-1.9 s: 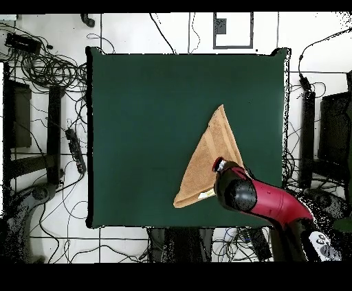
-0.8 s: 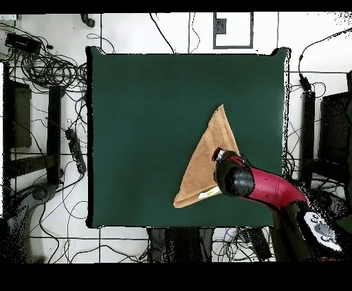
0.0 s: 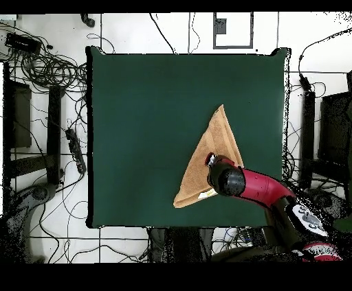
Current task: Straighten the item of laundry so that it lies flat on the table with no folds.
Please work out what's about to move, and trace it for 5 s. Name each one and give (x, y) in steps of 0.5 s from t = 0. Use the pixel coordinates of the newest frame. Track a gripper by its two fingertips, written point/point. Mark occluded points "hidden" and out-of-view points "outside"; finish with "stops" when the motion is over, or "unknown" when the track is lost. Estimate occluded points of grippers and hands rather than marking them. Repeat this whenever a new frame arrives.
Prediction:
gripper: (213, 156)/(222, 161) (214, 156)/(223, 160) (214, 156)/(223, 160) (219, 156)/(229, 160) (230, 157)/(240, 161) (229, 156)/(238, 161) (221, 154)/(231, 158) (214, 153)/(223, 156) (215, 153)/(224, 156) (221, 154)/(221, 154) (221, 154)/(221, 154)

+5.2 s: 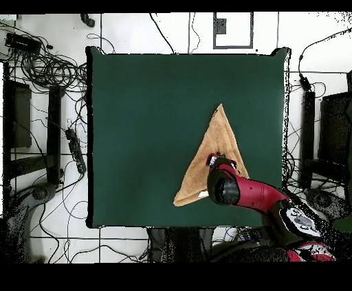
tan towel: (213, 160) (210, 159) (205, 156) (204, 155) (204, 155) (204, 155) (203, 154) (202, 154) (201, 153) (198, 150) (196, 148)
gripper: (221, 155)/(221, 155) (217, 154)/(217, 154) (206, 149)/(206, 149) (207, 149)/(213, 151) (209, 148)/(219, 152) (205, 144)/(215, 148) (209, 146)/(209, 146) (205, 144)/(205, 144) (196, 141)/(196, 141) (183, 144)/(183, 144) (180, 143)/(180, 143)

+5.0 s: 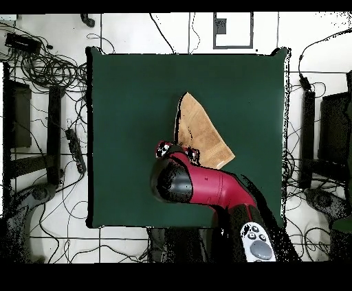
tan towel: (196, 148) (197, 148) (195, 147) (180, 147) (175, 145) stops
gripper: (180, 143)/(180, 143) (187, 142)/(187, 142) (175, 140)/(175, 140) (146, 143)/(148, 144) (142, 139)/(152, 145) (149, 135)/(158, 142) (171, 131)/(179, 138) (181, 136)/(188, 144) (166, 143)/(174, 150) (156, 153)/(164, 159) (155, 153)/(163, 159)

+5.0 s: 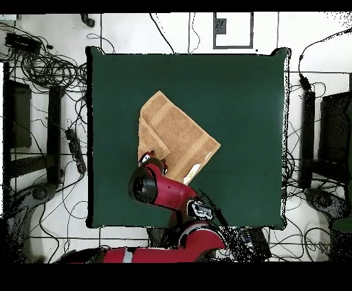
tan towel: (174, 145) (174, 145) (169, 145) (163, 146) (159, 147) stops
gripper: (155, 153)/(163, 159) (155, 153)/(163, 159) (152, 151)/(159, 158) (140, 151)/(147, 158) (138, 151)/(144, 158) (137, 150)/(143, 158) (132, 156)/(132, 157) (128, 156)/(131, 159) (121, 157)/(129, 163) (122, 159)/(125, 161) (124, 160)/(124, 160)

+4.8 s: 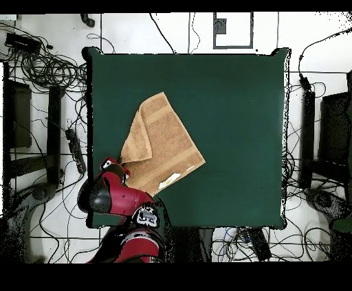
tan towel: (158, 148) (158, 148) (154, 149) (151, 148) (151, 148) (151, 147) (150, 146) (150, 145) (148, 144) (146, 143) (145, 143)
gripper: (124, 160)/(124, 160) (124, 160)/(124, 160) (115, 159)/(115, 159) (112, 151)/(112, 151) (108, 142)/(118, 146) (101, 142)/(112, 146) (101, 139)/(111, 143) (108, 131)/(118, 135) (98, 132)/(109, 136) (98, 131)/(109, 134) (92, 133)/(102, 136)

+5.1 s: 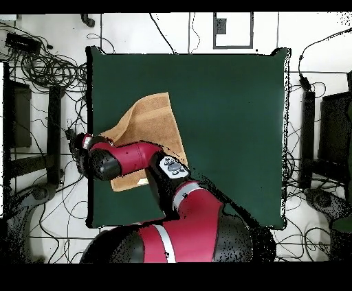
gripper: (90, 134)/(101, 136) (80, 135)/(91, 137) (65, 134)/(77, 135) (61, 120)/(75, 122) (94, 108)/(109, 113) (141, 101)/(154, 107) (155, 107)/(168, 113) (165, 113)/(177, 118) (176, 113)/(188, 119) (169, 119)/(180, 124) (140, 128)/(151, 131)

